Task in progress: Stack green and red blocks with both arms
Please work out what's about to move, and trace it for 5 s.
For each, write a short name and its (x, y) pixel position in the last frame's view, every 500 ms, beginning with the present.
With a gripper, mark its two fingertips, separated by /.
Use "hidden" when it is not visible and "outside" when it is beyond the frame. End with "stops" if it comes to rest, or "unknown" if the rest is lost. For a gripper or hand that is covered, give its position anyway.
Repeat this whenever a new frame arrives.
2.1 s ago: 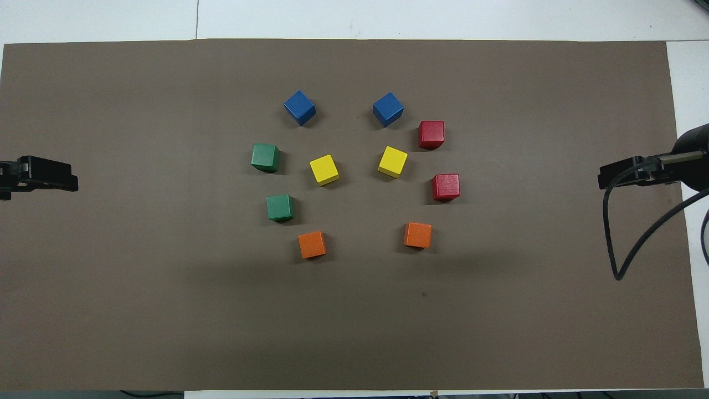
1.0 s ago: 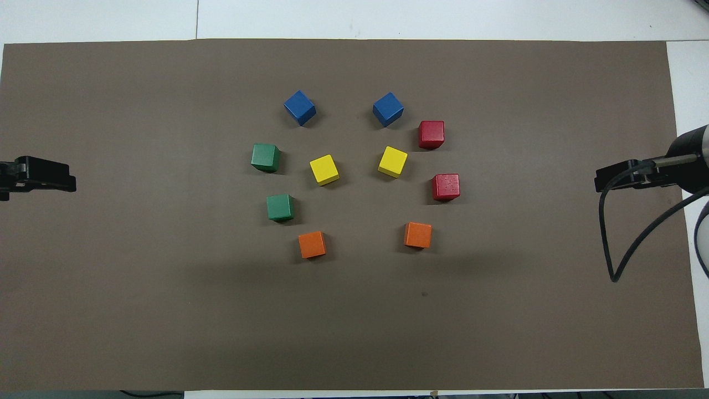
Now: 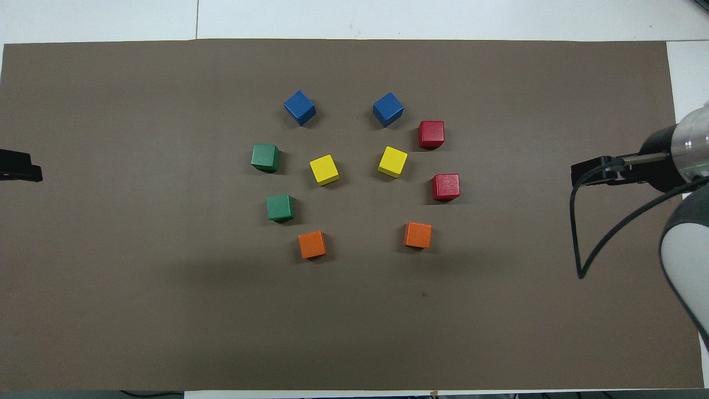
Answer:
red block: (445, 186) (445, 186) (445, 186) (445, 186) (445, 186) (445, 186) (445, 186) (445, 186) (445, 186) (445, 186) (475, 176)
robot's left gripper: (31, 173)/outside (36, 175)/outside (55, 172)/outside (125, 185)/(67, 195) (139, 194)/(83, 203) (197, 197)/(147, 204) (263, 193)/(219, 201) (288, 195)/(247, 201) (300, 201)/(261, 205) (301, 200)/(263, 203) (302, 200)/(266, 202)
robot's right gripper: (640, 176)/(578, 179) (575, 178)/(517, 179) (508, 174)/(458, 171) (485, 169)/(441, 171) (480, 169)/(438, 169) (480, 175)/(440, 173) (478, 181)/(439, 180) (468, 182)/(428, 181) (466, 181)/(427, 180) (460, 181)/(429, 180) (494, 160)/(469, 162)

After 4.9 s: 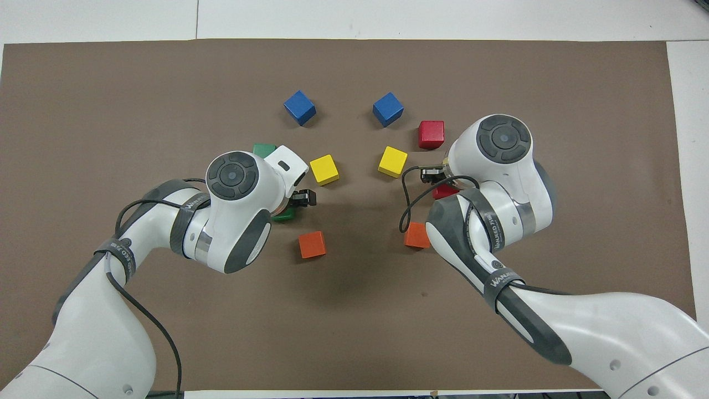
green block: (282, 207) (284, 207) (271, 204) (188, 188) (99, 198) (67, 218) (86, 228) (91, 229) stops
red block: (445, 185) (567, 145) (565, 147) (544, 153) (541, 154) (541, 154) (541, 153) hidden hidden (541, 153) (541, 153)
robot's left gripper: (303, 199)/(265, 202) (293, 200)/(271, 201) (282, 193)/(260, 195) (205, 179)/(180, 182) (101, 198)/(76, 198) (93, 222)/(71, 221) (102, 224)/(80, 222) (106, 224)/(85, 223) (109, 223)/(80, 222) (94, 204)/(53, 201) (156, 157)/(110, 158)
robot's right gripper: (468, 175)/(444, 174) (586, 134)/(560, 138) (570, 138)/(546, 141) (560, 143)/(537, 146) (556, 147)/(533, 150) (555, 144)/(527, 148) (572, 138)/(532, 143) (538, 123)/(489, 129) (475, 117)/(433, 118) (462, 112)/(424, 112) (452, 123)/(416, 122)

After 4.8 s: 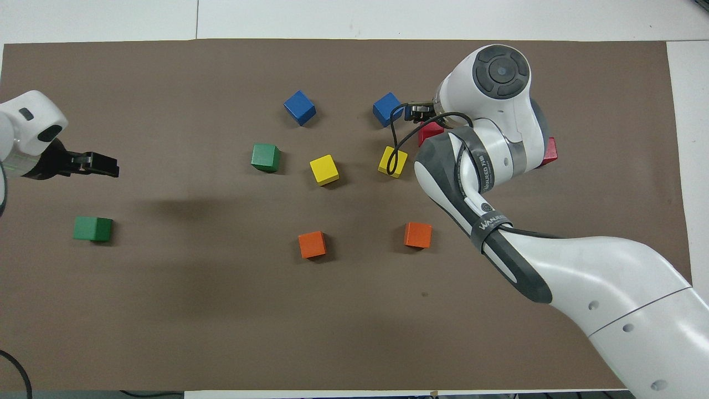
green block: (265, 157) (265, 157) (265, 157) (265, 157) (265, 158) (266, 158) (238, 152) (142, 158) (67, 191) (66, 218) (74, 226)
red block: (431, 134) (431, 134) (434, 135) hidden hidden (564, 132) (555, 137) (551, 141) stops
robot's left gripper: (113, 170)/(67, 169) (213, 148)/(169, 146) (267, 148)/(228, 144) (273, 145)/(235, 139) (278, 156)/(242, 149) (279, 159)/(251, 155) (261, 151)/(239, 148) (155, 152)/(128, 152) (63, 197)/(38, 195) (86, 222)/(62, 221) (88, 228)/(65, 228)
robot's right gripper: (455, 119)/(418, 118) (450, 128)/(415, 126) (448, 133)/(425, 132) (520, 130)/(492, 133) (590, 128)/(564, 133) (571, 128)/(546, 133) (563, 132)/(539, 136) (562, 136)/(538, 140) stops

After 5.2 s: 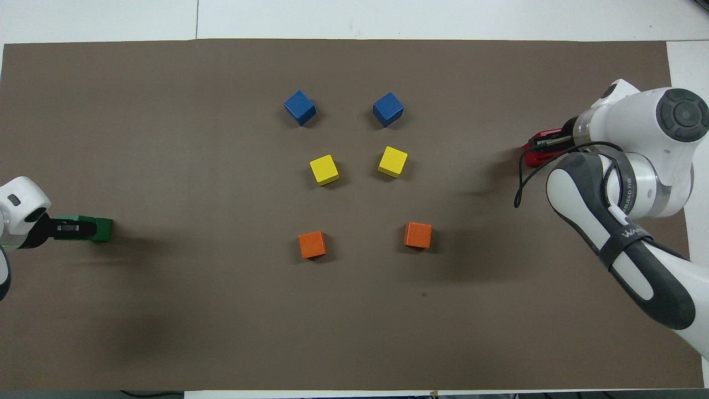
robot's left gripper: (89, 227)/(66, 227) (89, 227)/(65, 228) (92, 226)/(59, 227) (73, 214)/(29, 213) (36, 190)/outside (45, 178)/outside (33, 197)/outside (51, 200)/outside (51, 191)/outside (44, 187)/outside (44, 187)/outside
robot's right gripper: (559, 141)/(535, 144) (559, 141)/(535, 145) (568, 141)/(529, 148) (580, 133)/(536, 141) (630, 144)/(574, 155) (672, 198)/(608, 208) (688, 187)/(623, 195) (696, 180)/(631, 186) (697, 182)/(633, 189) (701, 182)/(637, 188) (703, 183)/(639, 189)

